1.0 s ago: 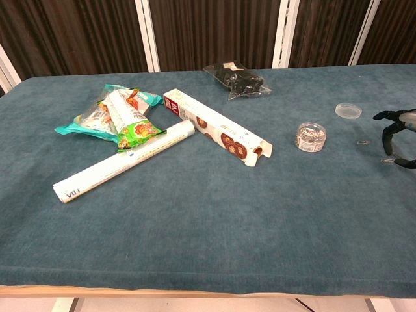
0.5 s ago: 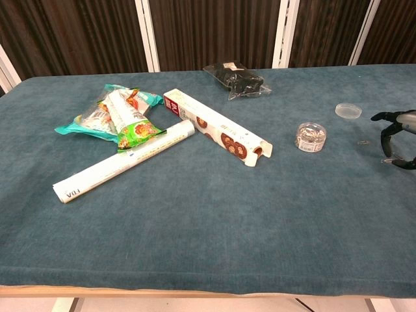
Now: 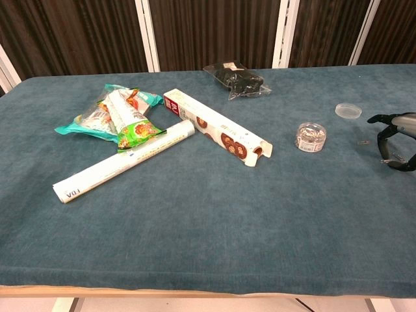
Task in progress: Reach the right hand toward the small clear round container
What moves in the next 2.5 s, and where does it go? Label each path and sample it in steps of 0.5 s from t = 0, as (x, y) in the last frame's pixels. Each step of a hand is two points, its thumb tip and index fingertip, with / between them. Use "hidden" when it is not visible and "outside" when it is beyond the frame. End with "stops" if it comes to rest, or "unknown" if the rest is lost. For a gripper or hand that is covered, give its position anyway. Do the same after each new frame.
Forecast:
metal paper clip: (387, 161) (386, 154) (365, 125) (317, 116) (312, 133) (312, 133)
right robot hand: (389, 164)/(386, 159) (387, 156)/(386, 153) (366, 125)/(364, 122) (318, 116)/(318, 114) (318, 126)/(313, 121) (377, 117)/(359, 82)

